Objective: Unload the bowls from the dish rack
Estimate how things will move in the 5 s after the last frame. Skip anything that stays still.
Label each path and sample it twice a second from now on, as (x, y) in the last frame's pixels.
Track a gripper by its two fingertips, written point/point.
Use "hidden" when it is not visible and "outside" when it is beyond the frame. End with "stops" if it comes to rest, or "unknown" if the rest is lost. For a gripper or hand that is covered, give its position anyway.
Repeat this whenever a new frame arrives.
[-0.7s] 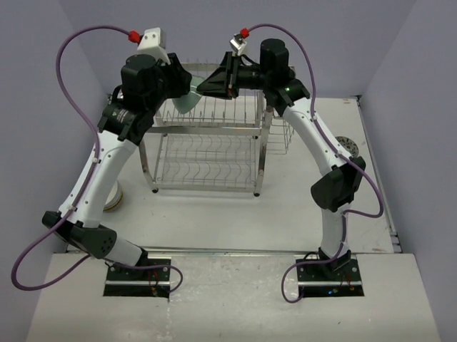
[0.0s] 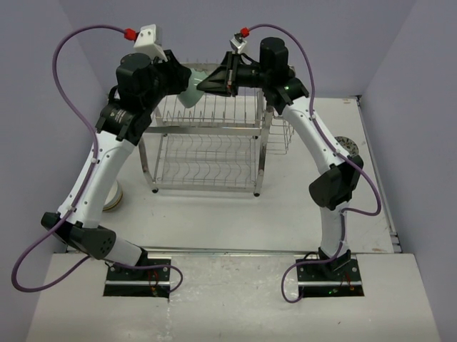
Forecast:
green bowl: (191, 88) (191, 88) (192, 88) (195, 86) (201, 84) (203, 84) (204, 81) (206, 79) (208, 77) (209, 72) (214, 70)
robot's left gripper: (185, 73)/(192, 72) (185, 73)/(194, 72) (183, 75)/(203, 74) (192, 69)/(195, 69) (195, 67)/(195, 67) (196, 69)/(196, 69) (194, 66)/(194, 66) (194, 67)/(205, 65) (195, 66)/(210, 64) (193, 58)/(210, 55) (178, 40)/(199, 40)
robot's right gripper: (198, 88)/(198, 89) (198, 88)/(198, 89) (199, 90)/(200, 91) (203, 90)/(203, 91) (205, 87)/(205, 88) (204, 80)/(206, 82) (202, 77)/(203, 77) (203, 74)/(203, 75) (205, 75)/(205, 75) (206, 68)/(206, 68) (211, 65)/(211, 65)

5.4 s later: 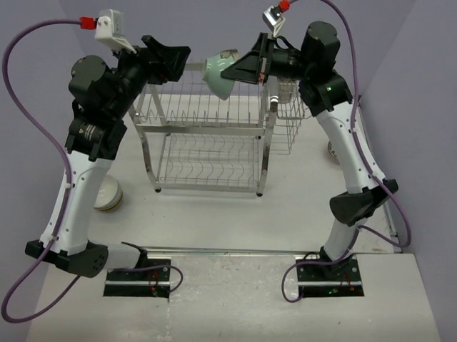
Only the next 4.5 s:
green bowl: (222, 74) (273, 83) (328, 125) (353, 148) (355, 144) (352, 143) (347, 144) (344, 146) stops
robot's left gripper: (163, 47)/(187, 47) (143, 74)/(169, 72) (97, 93)/(128, 87) (63, 136)/(96, 122) (76, 153)/(105, 139) (69, 157)/(99, 142) (75, 154)/(104, 140) (78, 152)/(107, 138) (82, 151)/(112, 138) (84, 151)/(113, 138)
robot's right gripper: (223, 73)/(223, 73) (272, 85)/(272, 85) (318, 121)/(319, 122) (342, 140)/(343, 140) (342, 133)/(343, 134) (339, 135)/(340, 136) (336, 138)/(337, 139) (333, 142)/(334, 143) (329, 139)/(338, 142) (321, 126)/(343, 135)

